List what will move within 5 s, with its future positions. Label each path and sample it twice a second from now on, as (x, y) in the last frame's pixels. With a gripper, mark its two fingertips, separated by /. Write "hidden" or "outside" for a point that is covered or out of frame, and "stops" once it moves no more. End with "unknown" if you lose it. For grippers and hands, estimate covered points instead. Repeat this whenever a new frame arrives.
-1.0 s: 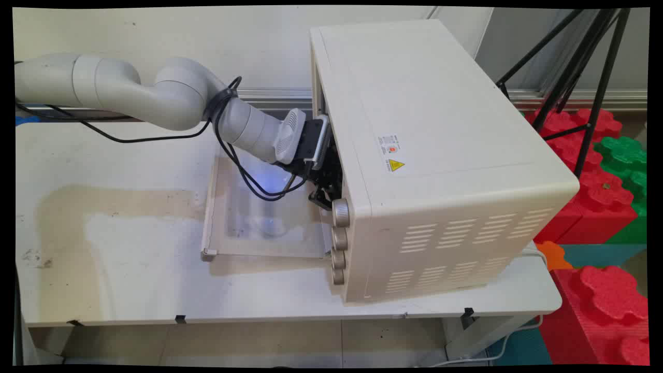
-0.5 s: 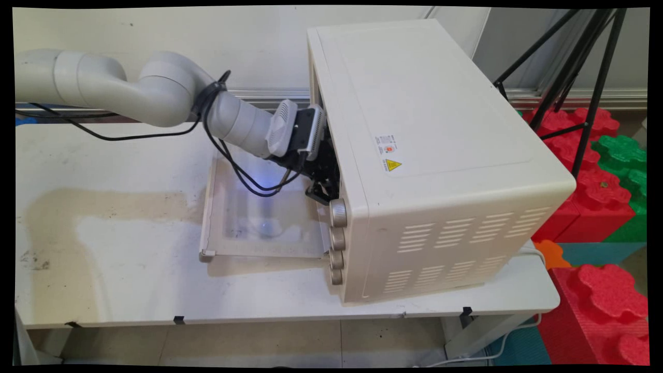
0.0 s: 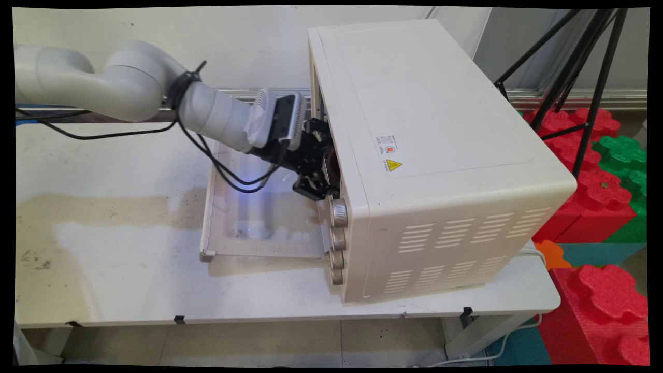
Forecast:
black two-finger gripper: (349, 149)/(345, 193) (328, 143)/(325, 187) (303, 139)/(301, 184) (270, 136)/(267, 180) (242, 137)/(237, 182) (212, 143)/(206, 187) (177, 154)/(170, 198) (166, 169)/(156, 211) (171, 183)/(163, 222) (183, 188)/(175, 225) (193, 197)/(188, 222)

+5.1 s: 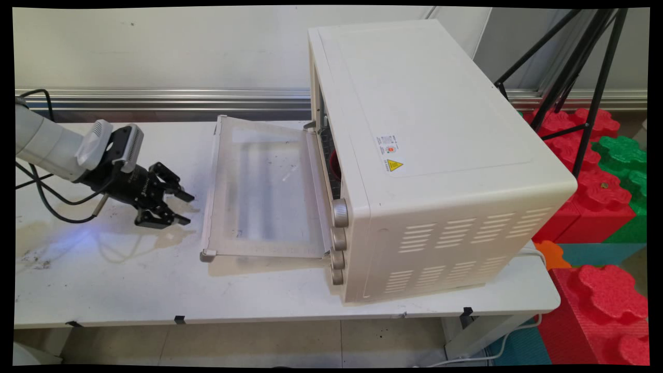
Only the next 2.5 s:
glass oven door: (263, 189) (263, 189) (263, 188) (263, 188) (265, 182) (268, 174)
black two-finger gripper: (194, 199)/(190, 222) (199, 209)/(198, 213) (207, 206)/(205, 211) (213, 203)/(211, 207) (216, 194)/(214, 198) (222, 183)/(219, 187)

